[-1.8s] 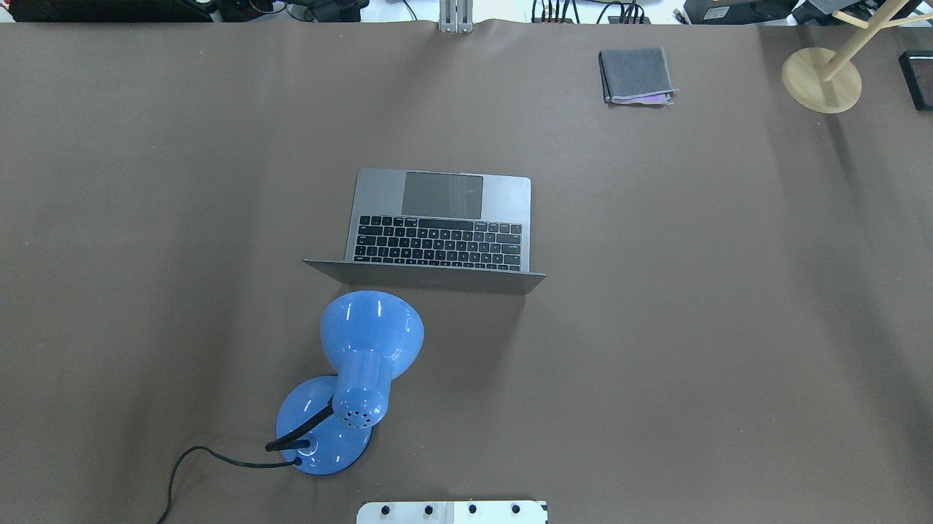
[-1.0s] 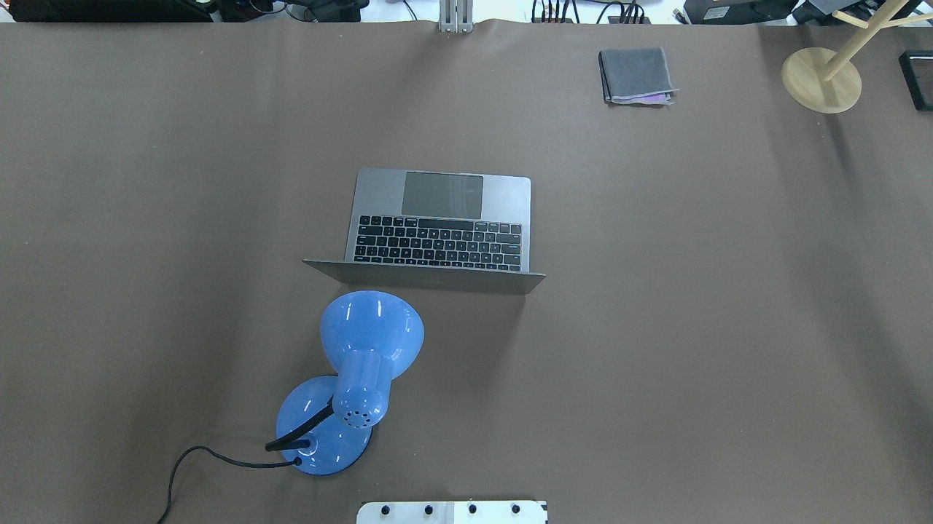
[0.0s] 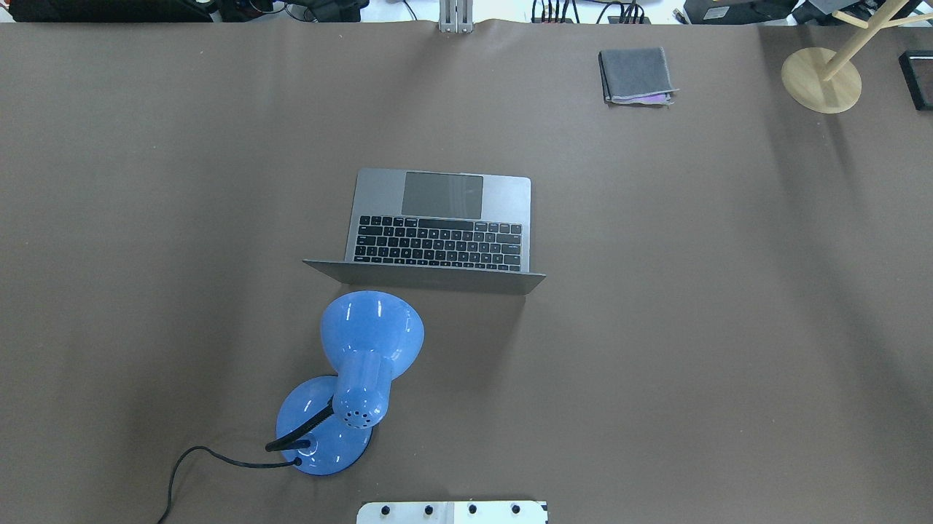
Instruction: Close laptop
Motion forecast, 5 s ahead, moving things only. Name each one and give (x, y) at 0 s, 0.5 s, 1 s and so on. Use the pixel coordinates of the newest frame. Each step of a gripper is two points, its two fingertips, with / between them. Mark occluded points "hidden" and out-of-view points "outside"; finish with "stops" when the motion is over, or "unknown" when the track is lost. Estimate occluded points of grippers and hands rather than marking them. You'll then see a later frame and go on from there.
robot's left gripper: outside outside outside outside/(29, 202) (147, 233)/(173, 252) (222, 291)/(243, 308) (303, 309)/(303, 309) (324, 304)/(324, 304) (328, 301)/(328, 301) (324, 291)/(324, 291) (317, 269)/(317, 269)
robot's right gripper: outside outside (886, 201)/outside (757, 228)/(808, 231) (664, 280)/(710, 286) (617, 337)/(635, 338) (571, 353)/(571, 353) (529, 341)/(529, 341) (530, 309)/(530, 309) (527, 292)/(527, 292) (528, 272)/(528, 272)

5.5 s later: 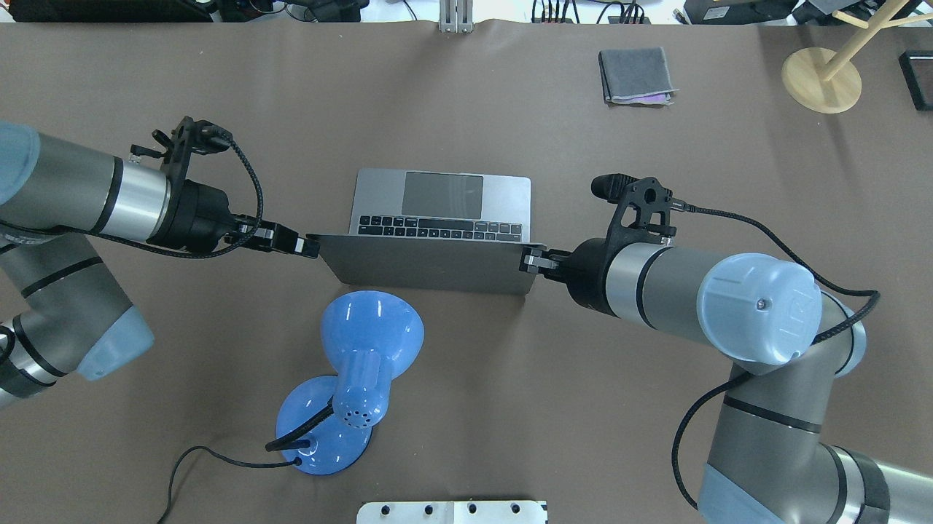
robot's left gripper: (320, 245)/(320, 245) (330, 218)/(330, 218) (343, 189)/(343, 189) (352, 164)/(352, 164) (352, 154)/(352, 154) (353, 163)/(353, 163) (355, 175)/(355, 175) (359, 174)/(359, 174) (309, 165)/(331, 166) (138, 138)/(193, 156) outside
robot's right gripper: (527, 252)/(527, 252) (525, 221)/(525, 221) (526, 189)/(526, 189) (525, 173)/(525, 173) (517, 160)/(517, 160) (516, 162)/(516, 162) (518, 175)/(518, 175) (513, 173)/(513, 173) (558, 168)/(568, 171) (706, 170)/(756, 171) (914, 201)/outside

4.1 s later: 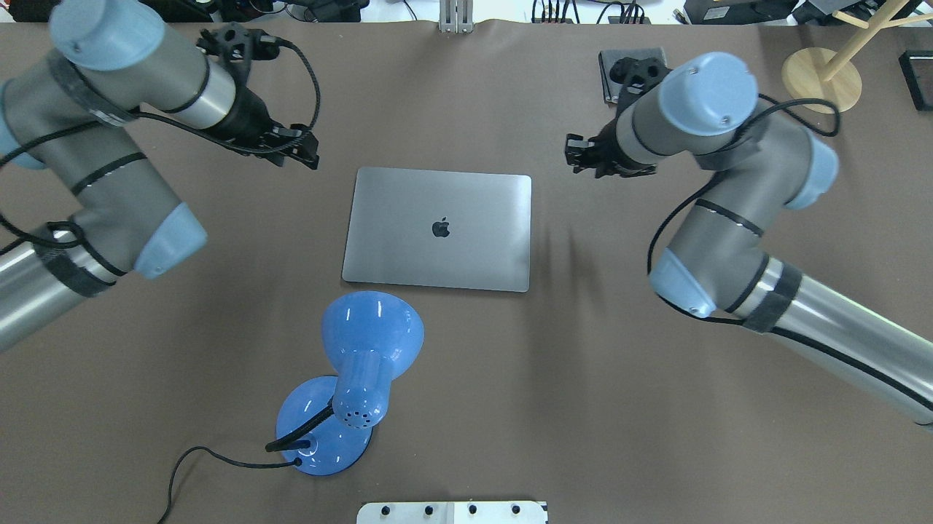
robot's left gripper: (273, 159)/(305, 163) (84, 125)/(139, 148) outside outside outside outside outside stops
robot's right gripper: (588, 168)/(607, 172) (765, 175)/(819, 173) outside outside outside outside outside outside outside outside outside

